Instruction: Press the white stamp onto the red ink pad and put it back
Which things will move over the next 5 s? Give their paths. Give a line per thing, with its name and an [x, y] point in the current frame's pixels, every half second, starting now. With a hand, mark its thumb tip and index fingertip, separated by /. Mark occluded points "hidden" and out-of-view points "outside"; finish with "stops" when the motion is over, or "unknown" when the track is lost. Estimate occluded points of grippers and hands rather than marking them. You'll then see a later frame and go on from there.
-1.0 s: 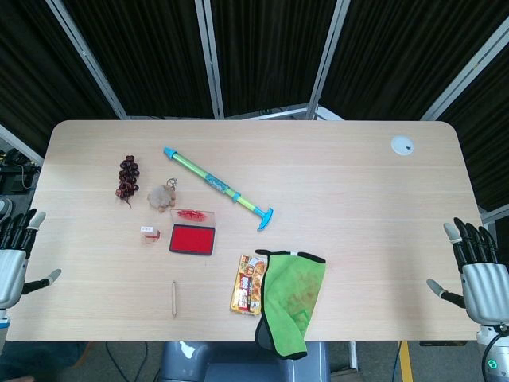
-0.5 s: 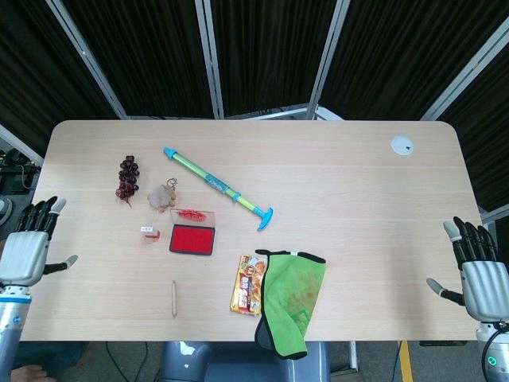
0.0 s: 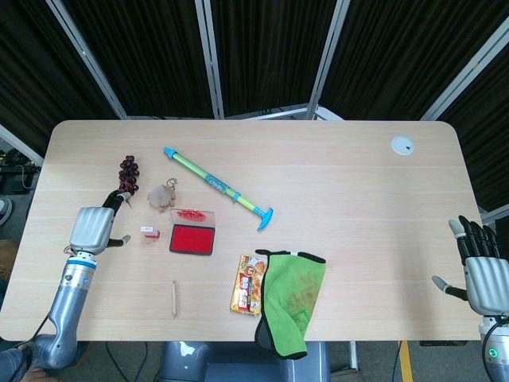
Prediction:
white stamp: [150, 233] [150, 233] [150, 233] [150, 233] [150, 233] [152, 233] [160, 233] [177, 234] [183, 234] stops
left robot hand: [129, 236]/[130, 193] [138, 240]/[137, 213] [145, 234]/[145, 215] [149, 233]/[148, 220] [151, 233]/[150, 224] [153, 233]/[152, 226] [161, 234]/[159, 225] [178, 236]/[176, 227] [185, 237]/[184, 228] stops

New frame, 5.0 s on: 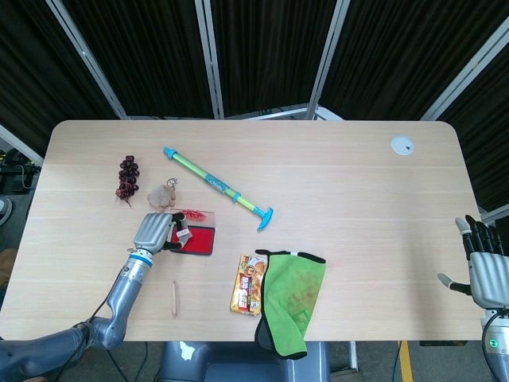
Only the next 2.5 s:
white stamp: [184, 235] [160, 232] [154, 237] stops
left robot hand: [186, 237]/[185, 228] [161, 234]/[158, 225] [154, 238]/[152, 229] [154, 240]/[154, 228] [144, 244]/[145, 214] [114, 241]/[110, 193]

